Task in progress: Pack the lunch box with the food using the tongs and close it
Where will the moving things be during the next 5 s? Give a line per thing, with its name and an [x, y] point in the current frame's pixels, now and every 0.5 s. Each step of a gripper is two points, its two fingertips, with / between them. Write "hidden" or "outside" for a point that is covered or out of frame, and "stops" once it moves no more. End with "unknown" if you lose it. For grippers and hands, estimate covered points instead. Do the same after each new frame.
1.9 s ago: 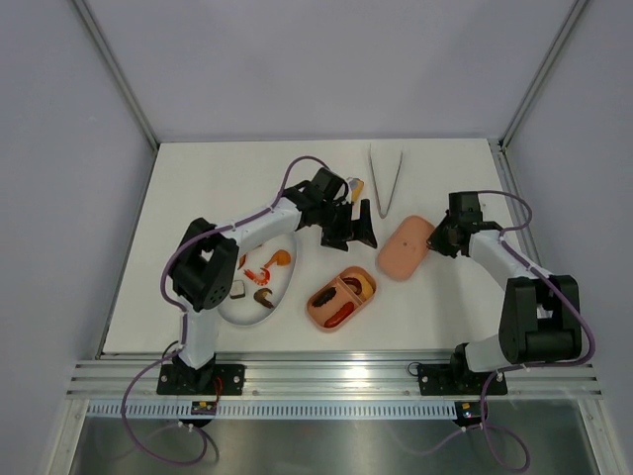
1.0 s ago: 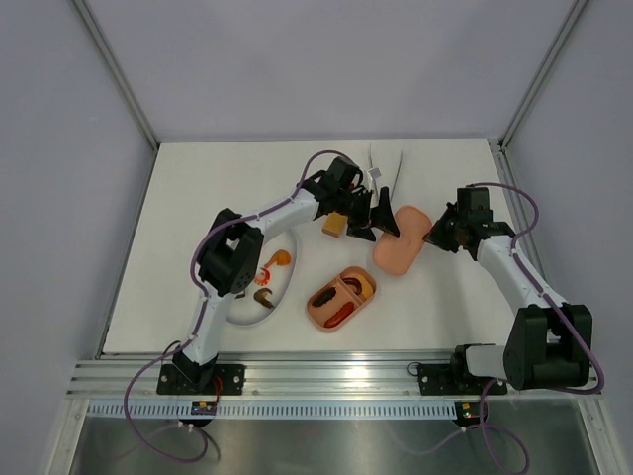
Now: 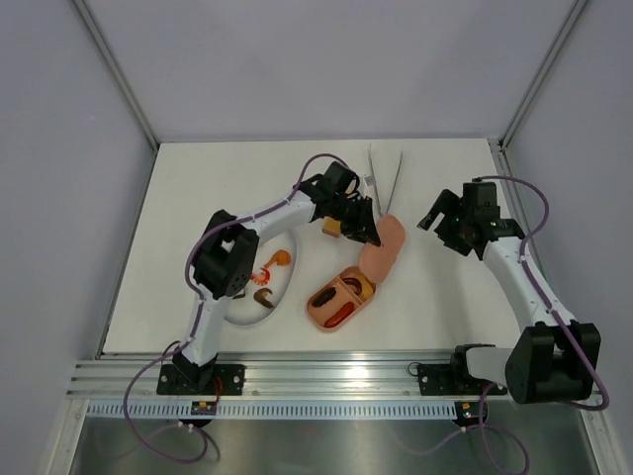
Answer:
pink lunch box lid: [382, 248] [339, 243] [331, 257] [331, 268] [337, 273] [338, 277] [338, 280] [339, 281] [336, 286] [337, 290] [338, 294]
left gripper: [380, 244]/[376, 244] [345, 246]/[341, 245] [338, 260]/[339, 262] [333, 270]/[335, 274] [336, 277]/[339, 281] [336, 280]/[339, 284] [336, 283]/[339, 287] [337, 284]/[340, 288] [335, 287]/[338, 291] [332, 286]/[336, 292] [330, 282]/[339, 299]
right gripper: [418, 227]/[436, 233] [430, 234]/[447, 242] [432, 240]/[448, 247] [443, 241]/[458, 248] stops

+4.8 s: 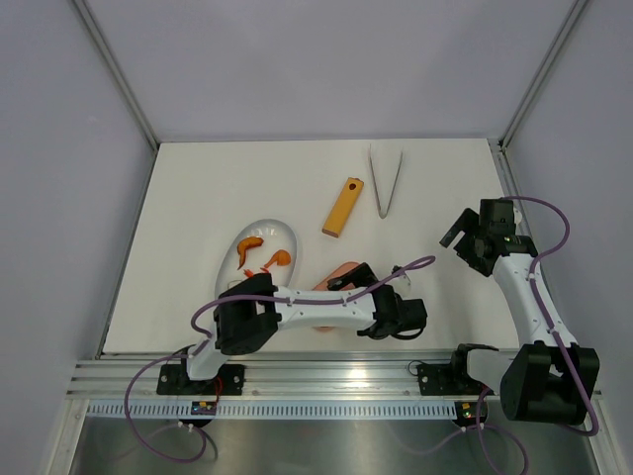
left gripper: [327, 282]/[334, 294] [337, 280]/[351, 309] [314, 301]/[323, 318] [299, 321]/[303, 326] [308, 321]/[312, 325] [309, 319]/[313, 323] [306, 307]/[310, 311] [295, 291]/[294, 296] [289, 284]/[286, 289] [284, 282]/[281, 287] [280, 280]/[277, 285]
right gripper: [441, 244]/[456, 250] [436, 246]/[452, 253] [413, 256]/[423, 259] [388, 269]/[393, 269] [373, 271]/[377, 272] [371, 270]/[375, 271] [369, 274]/[374, 276] [356, 274]/[361, 275] [347, 272]/[352, 273] [333, 278]/[338, 279] [327, 281]/[332, 282]

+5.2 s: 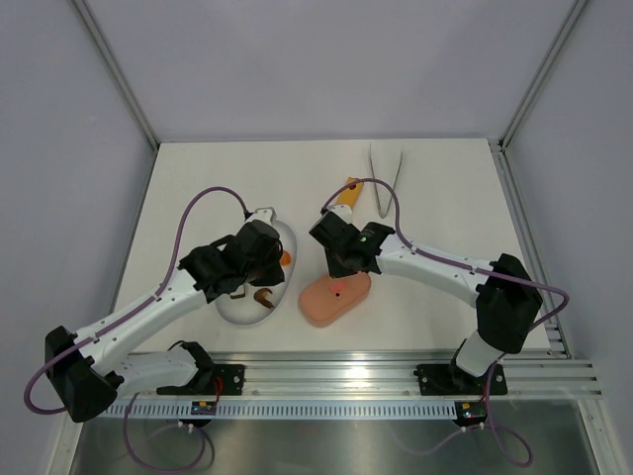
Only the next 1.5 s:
left gripper: [280, 280]/[277, 285] [279, 280]/[276, 285] [278, 278]/[273, 284] [275, 270]/[259, 278]
right gripper: [330, 277]/[335, 278] [337, 283]/[342, 284] [347, 265]/[355, 266] [371, 249]/[389, 251]

